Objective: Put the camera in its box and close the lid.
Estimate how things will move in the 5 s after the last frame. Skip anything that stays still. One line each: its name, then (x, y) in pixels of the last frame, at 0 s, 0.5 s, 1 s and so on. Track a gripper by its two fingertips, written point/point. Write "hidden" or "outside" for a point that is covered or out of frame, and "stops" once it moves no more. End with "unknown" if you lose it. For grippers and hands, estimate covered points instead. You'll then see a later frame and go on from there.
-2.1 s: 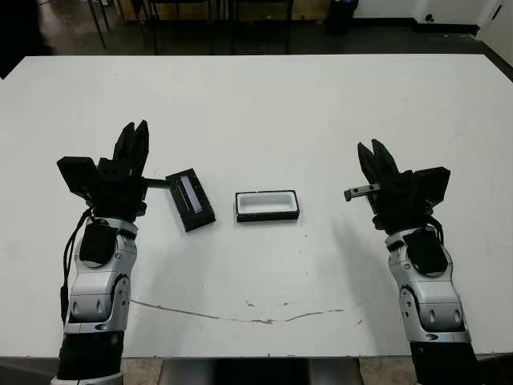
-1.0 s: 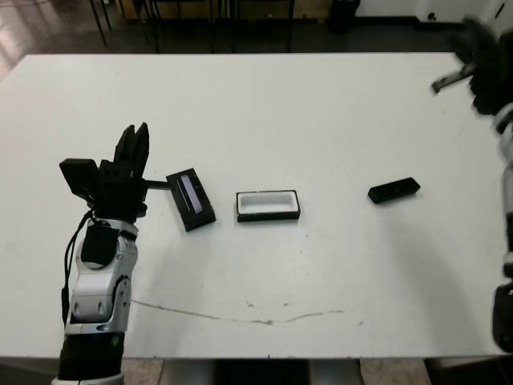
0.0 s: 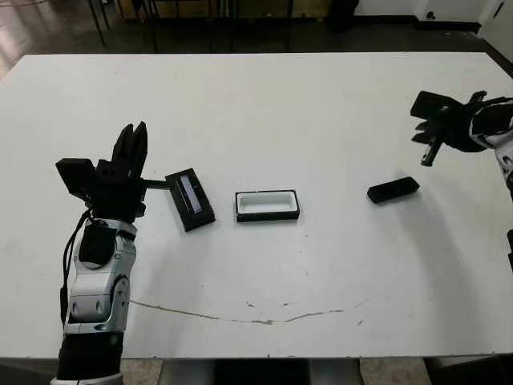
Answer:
small black camera: (394, 190) (394, 190) (395, 192) (396, 197) (398, 206) (394, 215) stops
left gripper: (131, 124)/(143, 122) (132, 127)/(144, 125) (132, 128)/(144, 125) (131, 128)/(143, 126) (129, 128)/(141, 126) (127, 128)/(139, 126) (126, 128)/(138, 125) (126, 128)/(138, 125) (125, 131)/(137, 129) stops
right gripper: (411, 140)/(415, 128) (398, 168)/(399, 158) (394, 180)/(396, 169) (396, 186)/(396, 176) (405, 200)/(403, 191) (407, 214)/(405, 205) (410, 210)/(411, 201) (422, 164)/(427, 152) (402, 174)/(422, 161) (382, 189)/(422, 165) (367, 208)/(421, 175)

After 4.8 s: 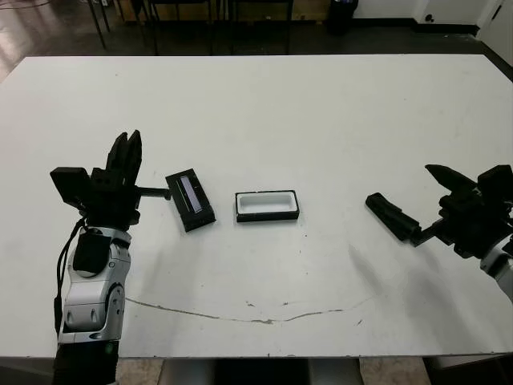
small black camera: (391, 217) (391, 217) (391, 217) (390, 217) (387, 218) (369, 205) (332, 175) (302, 154) (295, 170) (288, 187) (282, 191)
right gripper: (370, 201)/(425, 166) (362, 219)/(415, 189) (360, 229)/(408, 205) (367, 227)/(403, 211) (375, 227)/(395, 215) (360, 217)/(378, 201) (329, 189)/(339, 166) (304, 170)/(306, 141) (299, 185)/(298, 158) (294, 200)/(289, 175) (290, 203)/(284, 180)

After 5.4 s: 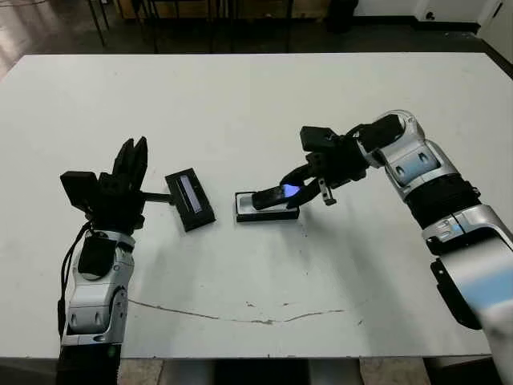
small black camera: (278, 195) (271, 199) (266, 199) (263, 200) (265, 202) stops
left gripper: (132, 139)/(144, 136) (133, 139)/(145, 137) (134, 139)/(146, 137) (135, 140)/(147, 137) (134, 140)/(146, 138) (134, 140)/(146, 138) (137, 143)/(154, 142) (140, 146)/(164, 149) (148, 158)/(180, 165) (141, 185)/(197, 182) (132, 203)/(209, 189)
right gripper: (287, 206)/(281, 184) (281, 211)/(273, 187) (276, 211)/(268, 188) (273, 211)/(265, 188) (271, 213)/(261, 189) (274, 234)/(256, 185) (295, 211)/(282, 167) (320, 171)/(320, 145) (343, 137)/(352, 128) (337, 145)/(345, 136) (331, 151)/(339, 143)

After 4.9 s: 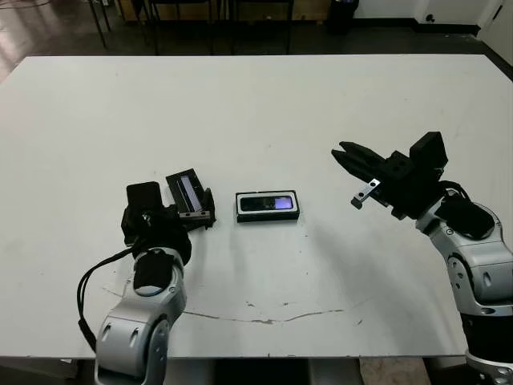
black box lid with purple stripe: (191, 200) (191, 200) (191, 200) (191, 200) (191, 200) (191, 199) (191, 194) (180, 180) (174, 138) (219, 160) (237, 172)
left gripper: (131, 204)/(208, 188) (143, 197)/(216, 191) (150, 201)/(220, 197) (157, 206)/(223, 203) (162, 213)/(224, 208) (166, 217)/(218, 207) (174, 209)/(214, 203) (160, 195)/(200, 194) (146, 148)/(183, 167) (187, 151)/(208, 183) (206, 162)/(222, 194)
right gripper: (332, 151)/(339, 143) (329, 154)/(336, 146) (326, 158)/(334, 150) (324, 162)/(332, 154) (323, 164)/(330, 156) (323, 169)/(329, 161) (323, 173)/(329, 165) (324, 175)/(330, 167) (329, 175)/(335, 167) (340, 172)/(346, 164) (342, 172)/(349, 164)

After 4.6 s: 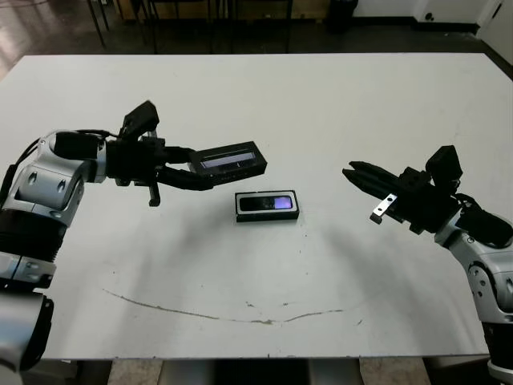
black box lid with purple stripe: (228, 164) (240, 174) (252, 184) (261, 193) (260, 197) (261, 197) (268, 197) (272, 200) (273, 204) stops
left gripper: (196, 152)/(213, 186) (208, 164)/(224, 196) (221, 177)/(234, 207) (231, 188)/(240, 217) (229, 193)/(230, 226) (231, 193)/(231, 226) (237, 193)/(238, 225) (241, 192)/(240, 224) (243, 190)/(241, 221) (242, 187)/(237, 219) (197, 147)/(216, 195)

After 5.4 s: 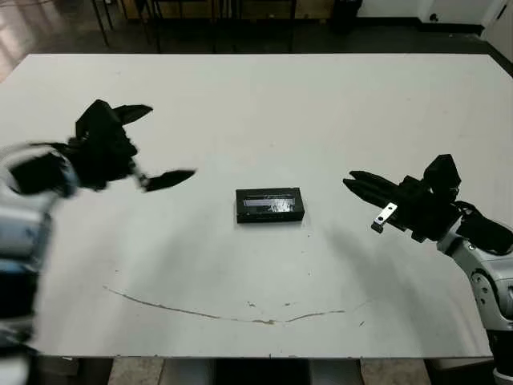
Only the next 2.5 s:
left gripper: (152, 108)/(196, 171) (195, 141)/(226, 182) (238, 174)/(257, 194) (265, 192)/(275, 195) (208, 151)/(222, 151) (98, 108)/(113, 104)
right gripper: (343, 180)/(350, 172) (344, 178)/(351, 170) (345, 176)/(352, 168) (347, 174)/(354, 166) (356, 159)/(365, 153) (380, 118)/(393, 115)

